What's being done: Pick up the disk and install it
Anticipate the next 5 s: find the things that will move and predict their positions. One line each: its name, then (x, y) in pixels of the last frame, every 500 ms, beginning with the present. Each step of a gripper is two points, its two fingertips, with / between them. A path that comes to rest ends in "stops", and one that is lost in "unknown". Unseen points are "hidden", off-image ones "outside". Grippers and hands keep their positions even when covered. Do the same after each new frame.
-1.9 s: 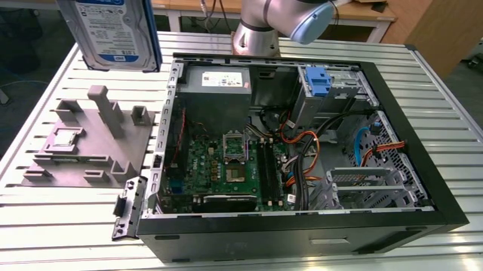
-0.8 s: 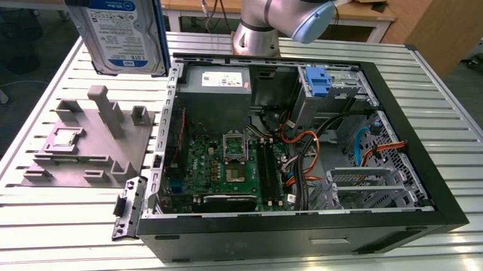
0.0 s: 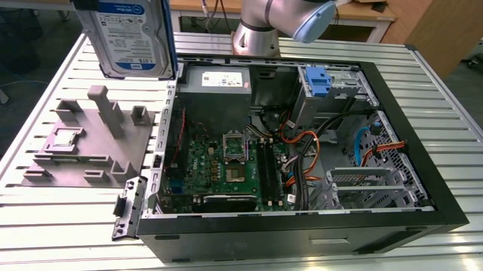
hard disk in blue caddy: (130, 34) (137, 34) (143, 35) (148, 35) (149, 35) (149, 35) (151, 35) (154, 36) (157, 36) (159, 36) (161, 38)
gripper: outside/(89, 7) outside/(96, 8) outside/(103, 9) outside/(110, 9) outside/(112, 9) outside/(112, 9) outside/(112, 9) outside/(116, 10) outside/(121, 10) stops

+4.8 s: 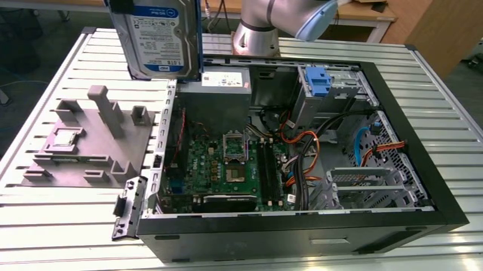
hard disk in blue caddy: (160, 37) (163, 39) (173, 40) (184, 41) (189, 42) (192, 42) (193, 43) (194, 43) (195, 44) (195, 44) (200, 44)
gripper: outside/(124, 11) (131, 2)/(126, 13) (144, 4)/(140, 15) (154, 4)/(151, 16) (160, 5)/(156, 16) (162, 5)/(158, 17) (162, 5)/(159, 17) (162, 7)/(158, 18) (162, 7)/(158, 19) (164, 7)/(161, 19) (172, 8)/(169, 19)

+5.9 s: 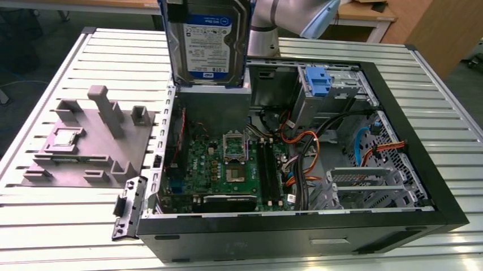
hard disk in blue caddy: (209, 44) (209, 48) (215, 50) (226, 52) (243, 52) (255, 53) (261, 53) (266, 54) stops
gripper: (181, 8)/(178, 20) (181, 10)/(178, 22) (183, 15)/(181, 28) (200, 17)/(199, 29) (217, 19)/(217, 31) (230, 20)/(231, 32) (239, 21)/(240, 33) stops

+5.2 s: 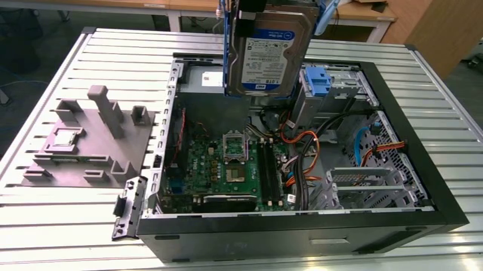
hard disk in blue caddy: (266, 55) (267, 56) (267, 56) (268, 57) (268, 57) (268, 58) (268, 58) (268, 61) (269, 64) (271, 68) (275, 70)
gripper: (241, 22)/(242, 34) (241, 22)/(242, 35) (242, 23)/(242, 36) (242, 24)/(243, 37) (242, 25)/(243, 37) (242, 25)/(243, 37) (242, 25)/(243, 37) (242, 27)/(243, 39) (242, 31)/(243, 44) (243, 34)/(244, 48) (249, 36)/(250, 50)

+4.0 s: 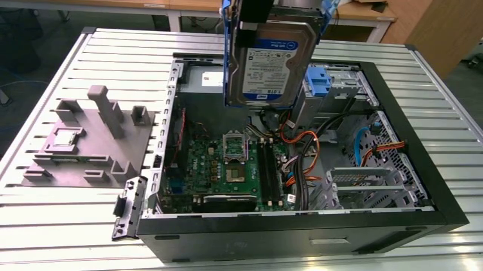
hard disk in blue caddy: (269, 64) (271, 68) (275, 70) (280, 70) (282, 70) (285, 71) (286, 71) (286, 71) (287, 75) (291, 79) (300, 81)
gripper: (242, 31)/(243, 44) (243, 34)/(244, 48) (249, 36)/(250, 50) (253, 36)/(254, 50) (255, 37)/(256, 50) (257, 37)/(259, 50) (259, 37)/(261, 51) (259, 37)/(261, 51) (260, 39)/(261, 52) (261, 46)/(263, 60) (274, 50)/(277, 64)

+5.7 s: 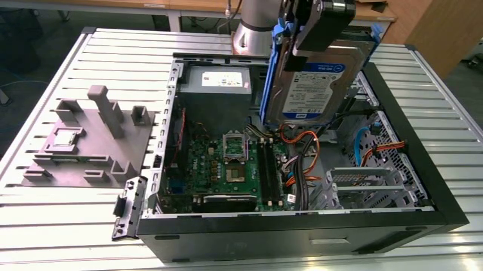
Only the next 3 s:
hard disk in blue caddy: (312, 85) (313, 88) (315, 92) (315, 93) (315, 93) (316, 94) (317, 96)
gripper: (287, 53)/(291, 67) (288, 56)/(292, 71) (289, 59)/(292, 75) (289, 60)/(293, 75) (289, 60)/(293, 75) (289, 60)/(293, 76) (290, 64)/(294, 80)

